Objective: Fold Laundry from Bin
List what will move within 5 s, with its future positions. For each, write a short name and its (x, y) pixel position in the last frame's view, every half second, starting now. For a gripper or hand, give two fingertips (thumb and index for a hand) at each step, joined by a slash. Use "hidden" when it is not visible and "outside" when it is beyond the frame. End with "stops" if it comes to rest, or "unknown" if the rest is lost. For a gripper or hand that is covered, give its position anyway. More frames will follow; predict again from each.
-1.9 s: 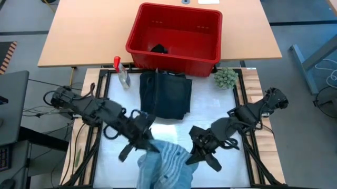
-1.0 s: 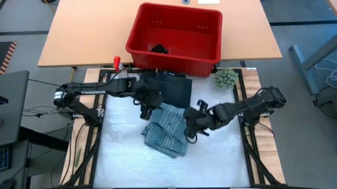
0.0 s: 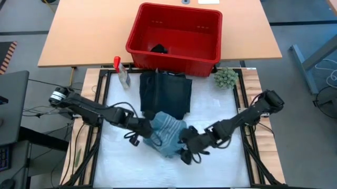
blue striped shorts: (165, 134) (164, 136) (161, 138) (158, 138) (160, 138) (163, 139) (165, 141) (165, 141) (165, 140) (167, 138) (172, 124)
robot's left gripper: (152, 131)/(152, 131) (146, 136)/(146, 136) (138, 134)/(136, 140) (137, 126)/(138, 132) (145, 124)/(147, 127) (149, 129)/(152, 133) (153, 131)/(156, 135) (152, 132)/(155, 137) (152, 133)/(155, 137) (157, 135)/(158, 136) (169, 122)/(169, 122)
robot's right gripper: (174, 152)/(177, 143) (165, 135)/(170, 127) (156, 138)/(161, 132) (166, 140)/(171, 132) (180, 144)/(186, 136) (189, 147)/(192, 145) (184, 158)/(187, 159) (176, 150)/(179, 152) (171, 143)/(177, 143) (175, 140)/(175, 140) (178, 120)/(179, 120)

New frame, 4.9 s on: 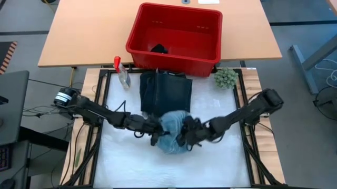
blue striped shorts: (173, 132) (170, 92) stops
hand on the right: outside outside outside outside outside outside (201, 166)/(210, 160) (189, 152)/(197, 146) (189, 169)/(193, 163) (196, 156)/(202, 150) (194, 157)/(201, 151)
robot's left gripper: (170, 131)/(170, 131) (163, 92)/(163, 92) (155, 84)/(158, 86) (152, 74)/(155, 75) (164, 79)/(167, 82) (159, 73)/(161, 76) (149, 58)/(152, 60) (143, 53)/(146, 55) (144, 53)/(147, 55) (144, 57)/(146, 58) (142, 53)/(145, 55)
robot's right gripper: (177, 129)/(177, 128) (177, 89)/(178, 89) (175, 87)/(179, 84) (186, 85)/(190, 79) (179, 82)/(183, 76) (181, 55)/(186, 50) (186, 37)/(192, 36) (176, 48)/(181, 46) (175, 66)/(177, 61) (183, 52)/(183, 51) (185, 24)/(185, 24)

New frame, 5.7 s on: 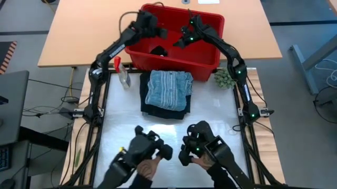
black boxer briefs: (158, 55) (158, 55) (157, 56) (156, 55) (155, 46) (154, 32) (147, 75) (144, 124) (160, 164) (153, 156) (157, 151)
hand on the left: (160, 156)/(151, 152) (159, 154)/(150, 149) (147, 157)/(141, 151) (148, 158)/(142, 151) (139, 161)/(133, 155) (123, 172)/(116, 165) outside outside outside outside outside
hand on the right: (191, 159)/(200, 153) (192, 159)/(200, 153) (192, 159)/(200, 153) (193, 158)/(202, 152) (198, 160)/(205, 153) (203, 164)/(211, 157) outside outside outside outside outside
robot's left gripper: (162, 29)/(165, 30) (165, 42)/(169, 43) (152, 55)/(156, 57) (153, 62)/(154, 63) (156, 38)/(156, 38) (153, 19)/(153, 19) (142, 57)/(142, 57) (141, 111)/(141, 111) (158, 158)/(158, 158) (153, 149)/(153, 149) (152, 147)/(152, 147)
robot's right gripper: (173, 45)/(173, 45) (174, 45)/(175, 44) (174, 45)/(175, 45) (175, 45)/(175, 45) (178, 43)/(179, 43) (178, 41)/(179, 41) (182, 56)/(181, 55) (192, 113)/(191, 111) (194, 163)/(193, 160) (168, 141)/(169, 139) (164, 154)/(163, 145)

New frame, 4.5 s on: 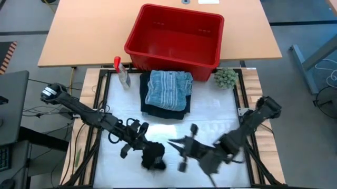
black boxer briefs: (153, 156) (157, 151) (156, 151) (156, 149) (156, 150) (185, 163) (191, 164) (190, 162) (187, 155) (179, 138) (175, 134)
robot's left gripper: (153, 149)/(153, 149) (152, 147)/(152, 147) (153, 143)/(153, 143) (153, 141)/(153, 141) (153, 142)/(151, 144) (145, 136)/(141, 140) (157, 144)/(156, 150) (173, 158)/(172, 164) (177, 163)/(177, 163) (171, 136)/(171, 136) (148, 122)/(148, 122)
robot's right gripper: (168, 141)/(169, 139) (164, 154)/(163, 145) (167, 151)/(165, 143) (162, 146)/(160, 139) (161, 147)/(161, 146) (191, 149)/(191, 148) (190, 142)/(190, 141) (190, 139)/(190, 139) (191, 137)/(191, 137) (199, 129)/(199, 129) (190, 138)/(190, 137)

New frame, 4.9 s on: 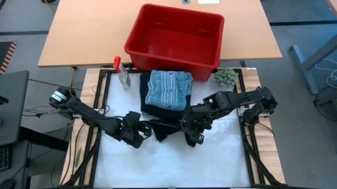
black boxer briefs: (174, 130) (172, 140) (169, 140) (177, 143) (184, 146) (187, 146) (187, 144) (187, 142) (185, 142) (177, 133) (160, 129)
robot's left gripper: (146, 120)/(146, 120) (149, 120)/(149, 120) (140, 120)/(140, 120) (138, 133)/(138, 133) (138, 135)/(138, 138) (151, 132)/(150, 139) (169, 132)/(169, 138) (174, 139)/(173, 146) (170, 146)/(170, 146) (154, 118)/(154, 118) (141, 100)/(141, 100)
robot's right gripper: (192, 131)/(192, 131) (190, 145)/(190, 144) (194, 126)/(194, 126) (190, 143)/(190, 142) (192, 140)/(192, 140) (196, 131)/(196, 131) (195, 131)/(195, 131) (197, 132)/(197, 131) (197, 129)/(197, 129) (203, 130)/(203, 130) (183, 144)/(183, 143)

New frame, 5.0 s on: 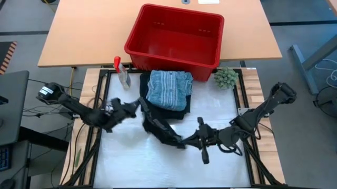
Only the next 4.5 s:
black boxer briefs: (160, 129) (153, 121) (147, 120) (147, 141) (148, 154) (147, 154) (149, 148) (151, 141) (156, 146) (160, 150)
robot's left gripper: (141, 100)/(141, 100) (126, 91)/(126, 91) (136, 108)/(136, 108) (131, 139)/(131, 139) (130, 141)/(130, 141) (129, 140)/(129, 140) (126, 121)/(126, 121) (129, 122)/(129, 122) (137, 150)/(136, 152) (138, 167)/(138, 168)
robot's right gripper: (183, 144)/(183, 143) (183, 150)/(183, 147) (180, 147)/(180, 138) (166, 151)/(165, 143) (166, 153)/(165, 145) (165, 145)/(164, 138) (175, 157)/(175, 155) (178, 162)/(178, 158) (167, 151)/(165, 143) (157, 133)/(158, 126)

